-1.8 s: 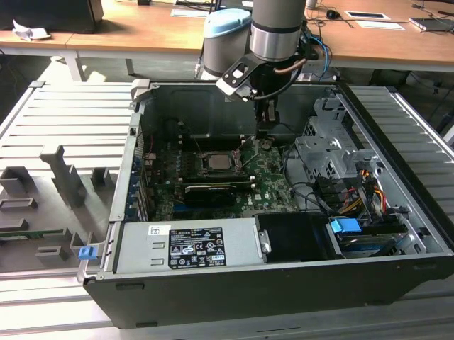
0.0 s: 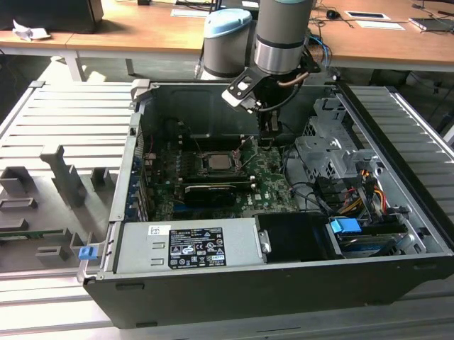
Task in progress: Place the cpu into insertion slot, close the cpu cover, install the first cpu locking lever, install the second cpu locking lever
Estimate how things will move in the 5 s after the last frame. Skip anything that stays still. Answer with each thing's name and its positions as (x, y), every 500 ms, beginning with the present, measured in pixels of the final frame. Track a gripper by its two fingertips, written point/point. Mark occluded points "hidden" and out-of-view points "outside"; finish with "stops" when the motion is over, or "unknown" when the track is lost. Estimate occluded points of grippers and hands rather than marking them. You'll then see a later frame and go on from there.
gripper: (264, 147)/(264, 147) (262, 147)/(262, 147) (260, 147)/(260, 147) (258, 148)/(258, 147) (257, 148)/(257, 147) (256, 148)/(256, 147) stops

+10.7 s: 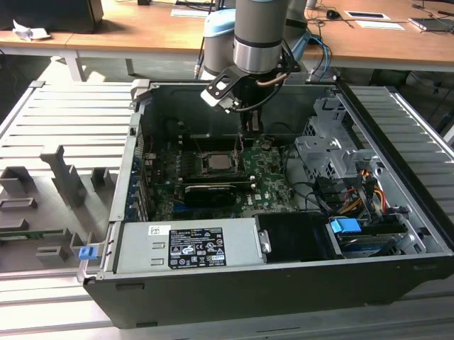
metal CPU socket cover: (238, 149) (238, 149) (238, 149) (235, 149) (226, 155) (220, 161) stops

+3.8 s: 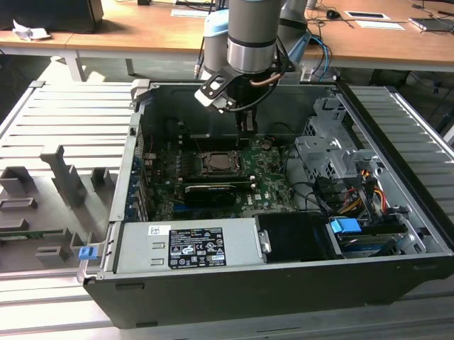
gripper: (242, 148)/(242, 148) (242, 148)/(242, 148) (241, 148)/(241, 148) (238, 148)/(238, 148) (232, 150)/(232, 149) (230, 153)/(230, 153) (223, 153)/(223, 153) (220, 153)/(220, 153) stops

